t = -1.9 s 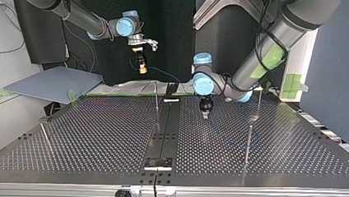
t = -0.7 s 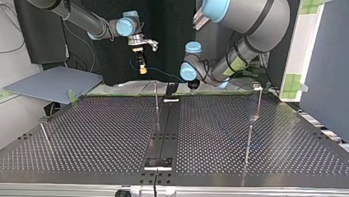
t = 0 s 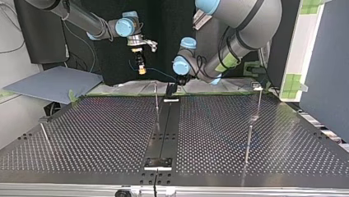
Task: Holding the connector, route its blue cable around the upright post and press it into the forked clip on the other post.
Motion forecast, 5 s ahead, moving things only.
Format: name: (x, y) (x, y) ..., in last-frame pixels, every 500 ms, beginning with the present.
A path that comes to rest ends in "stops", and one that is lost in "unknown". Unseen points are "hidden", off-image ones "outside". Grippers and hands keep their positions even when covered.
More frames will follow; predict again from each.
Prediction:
robot's left gripper: (180, 87) (175, 85) (170, 81) (170, 85) (171, 86) (169, 88) (168, 90) (166, 93) (166, 96) (168, 98) (170, 98)
robot's right gripper: (142, 70) (142, 71) (142, 71) (140, 72) (139, 72) (136, 75) (133, 79) (130, 83) (126, 86) (121, 90) (118, 91)

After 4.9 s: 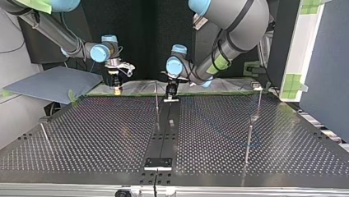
robot's left gripper: (170, 98) (172, 99) (168, 98) (168, 94) (169, 81) (168, 79) (167, 79) (165, 78) (166, 76) stops

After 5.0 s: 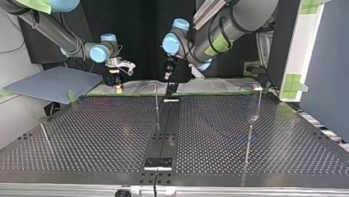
blue cable with connector: (204, 116) (207, 118) (210, 120) (210, 120) (211, 121) (212, 121) (212, 121) (212, 121) (212, 120) (213, 117) (213, 114)
robot's left gripper: (167, 75) (168, 76) (168, 73) (170, 73) (170, 73) (170, 75) (170, 78) (172, 82) (172, 82) (170, 81) (168, 81)
robot's right gripper: (120, 89) (126, 83) (132, 79) (131, 82) (134, 78) (135, 77) (135, 77) (136, 77) (135, 77) (128, 79) (124, 83)

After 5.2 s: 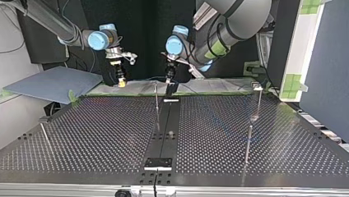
blue cable with connector: (213, 114) (213, 114) (213, 114) (212, 114) (211, 116) (210, 117) (209, 117) (208, 117) (207, 117) (206, 119) (204, 120)
robot's left gripper: (168, 82) (167, 84) (168, 84) (169, 86) (170, 90) (171, 95) (171, 95) (173, 94) (174, 95) (174, 99) (175, 100)
robot's right gripper: (123, 83) (121, 83) (122, 81) (122, 81) (121, 82) (119, 85) (118, 85) (116, 86) (117, 87) (115, 93) (114, 96)

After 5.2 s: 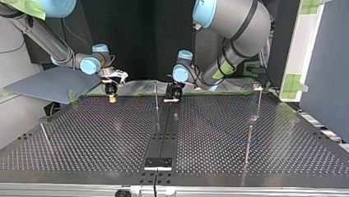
robot's left gripper: (175, 100) (175, 104) (175, 105) (172, 103) (171, 94) (168, 89) (166, 83) (164, 85) (160, 81) stops

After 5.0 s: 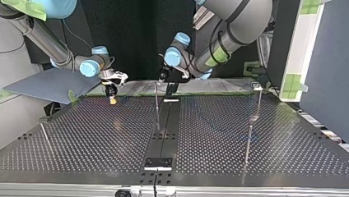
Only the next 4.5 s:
robot's left gripper: (160, 81) (160, 81) (159, 81) (165, 78) (176, 73) (182, 65) (187, 57) (194, 54) (199, 48) (199, 50)
robot's right gripper: (114, 99) (114, 99) (114, 99) (114, 98) (114, 99) (114, 98) (111, 98) (110, 98) (102, 104) (95, 109)

